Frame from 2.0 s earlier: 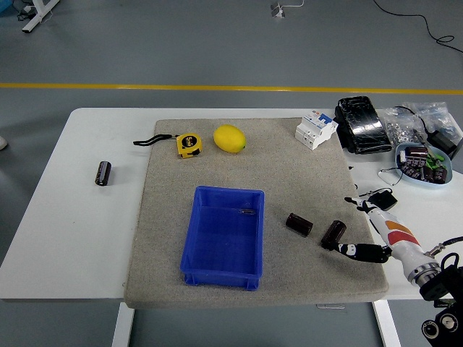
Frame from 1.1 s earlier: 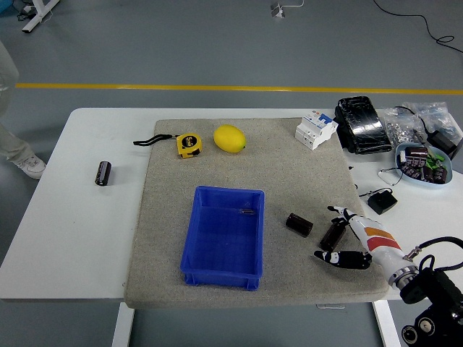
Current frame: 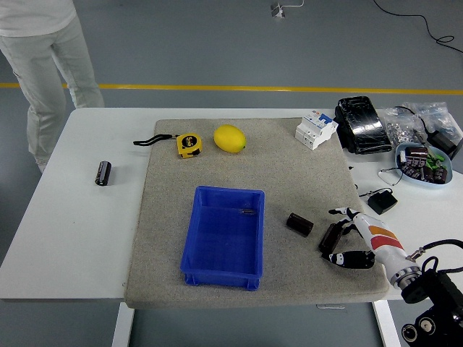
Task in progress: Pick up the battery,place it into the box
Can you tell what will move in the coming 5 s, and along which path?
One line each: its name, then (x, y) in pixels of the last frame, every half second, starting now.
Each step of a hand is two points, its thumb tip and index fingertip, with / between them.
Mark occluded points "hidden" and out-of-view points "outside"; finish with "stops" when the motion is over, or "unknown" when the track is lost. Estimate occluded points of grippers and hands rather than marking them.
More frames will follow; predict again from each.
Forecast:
long dark cylindrical battery: (331, 239) (328, 239) (295, 219) (240, 218) (242, 232) (235, 229) (239, 231) stops
right five-fingered robot hand: (322, 255)/(328, 212) (320, 256)/(326, 216) (288, 237)/(291, 193) (235, 239)/(231, 192) (230, 232)/(229, 163) (283, 202)/(293, 152) (284, 226)/(292, 190) (281, 234)/(287, 204) (285, 230)/(290, 214) (292, 223)/(295, 216) (296, 214)/(299, 205)

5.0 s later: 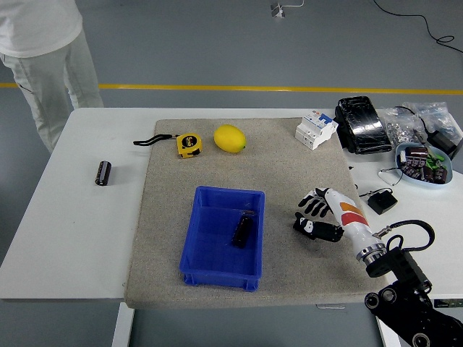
short dark cylindrical battery: (306, 228) (307, 228) (307, 228) (307, 228) (305, 227) (302, 229) (299, 228) (302, 218) (301, 215) stops
right five-fingered robot hand: (296, 214)/(299, 205) (287, 223)/(289, 202) (300, 243)/(309, 206) (304, 240)/(312, 220) (305, 237)/(311, 221) (302, 239)/(307, 223) (299, 238)/(303, 222) (301, 228)/(305, 212) (294, 225)/(300, 200) (290, 222)/(296, 194) (288, 223)/(296, 202)

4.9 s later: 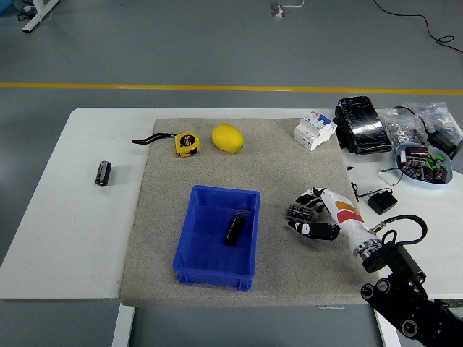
short dark cylindrical battery: (300, 214) (299, 216) (299, 217) (300, 214) (299, 200) (286, 185) (243, 202) (204, 248) (220, 264) (235, 266) (230, 265)
right five-fingered robot hand: (288, 223)/(296, 202) (289, 222)/(295, 206) (291, 221)/(296, 208) (291, 219)/(295, 205) (290, 205)/(295, 191) (276, 192)/(279, 176) (240, 207)/(239, 183) (224, 243)/(211, 194) (233, 236)/(222, 185) (248, 210)/(244, 158) (303, 191)/(312, 145)

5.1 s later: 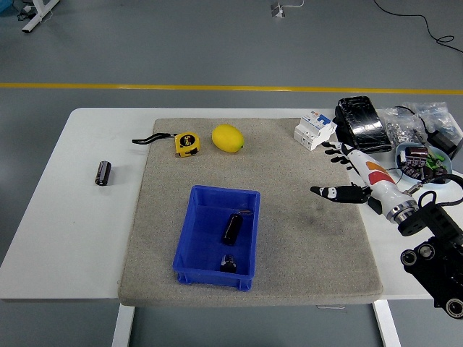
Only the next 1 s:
right five-fingered robot hand: (311, 189)/(322, 144) (351, 183)/(371, 149) (382, 183)/(393, 163)

